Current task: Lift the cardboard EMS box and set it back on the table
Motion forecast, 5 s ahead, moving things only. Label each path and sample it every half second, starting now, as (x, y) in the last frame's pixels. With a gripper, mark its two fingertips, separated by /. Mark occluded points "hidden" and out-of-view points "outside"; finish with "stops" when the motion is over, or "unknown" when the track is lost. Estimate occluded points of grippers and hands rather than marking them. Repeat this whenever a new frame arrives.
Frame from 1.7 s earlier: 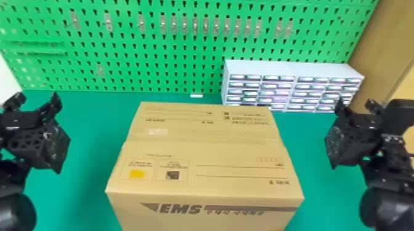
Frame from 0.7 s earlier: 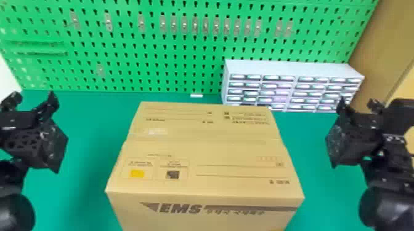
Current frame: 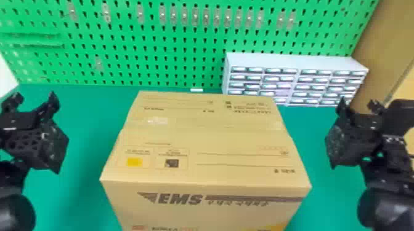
cardboard EMS box: (205, 168) (206, 162) (207, 159) (207, 158) (203, 157) (197, 155) (191, 153) (188, 152) (189, 152) (188, 151) (188, 137)
left gripper: (19, 94)/(53, 92) (19, 94)/(54, 92) (21, 97)/(55, 95) (24, 101)/(57, 98) (35, 102)/(67, 100) (51, 101)/(82, 100) (68, 99)/(97, 99) (77, 98)/(105, 99) (80, 97)/(107, 99) (81, 96)/(108, 97) (72, 79)/(102, 81)
right gripper: (342, 97)/(371, 100) (342, 98)/(371, 100) (340, 100)/(369, 103) (337, 104)/(366, 107) (326, 105)/(353, 108) (308, 102)/(334, 106) (291, 100)/(315, 103) (281, 99)/(306, 102) (280, 99)/(305, 102) (279, 98)/(304, 100) (284, 79)/(311, 81)

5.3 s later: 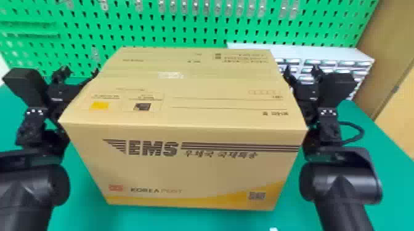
cardboard EMS box: (188, 127) (186, 125) (188, 131) (188, 135) (189, 140) (192, 157) (192, 158) stops
left gripper: (67, 67)/(98, 68) (64, 64)/(95, 65) (65, 63)/(96, 65) (66, 63)/(97, 64) (67, 63)/(98, 64) (75, 78)/(105, 79) (82, 95)/(109, 96) (63, 99)/(92, 99) (45, 103)/(75, 102) (34, 105)/(64, 103) (27, 105)/(59, 102)
right gripper: (288, 65)/(316, 66) (288, 62)/(316, 63) (289, 61)/(318, 63) (290, 61)/(319, 63) (291, 61)/(320, 63) (289, 82)/(316, 84) (282, 104)/(306, 106) (302, 107)/(327, 110) (321, 110)/(348, 113) (332, 112)/(359, 115) (336, 112)/(364, 116)

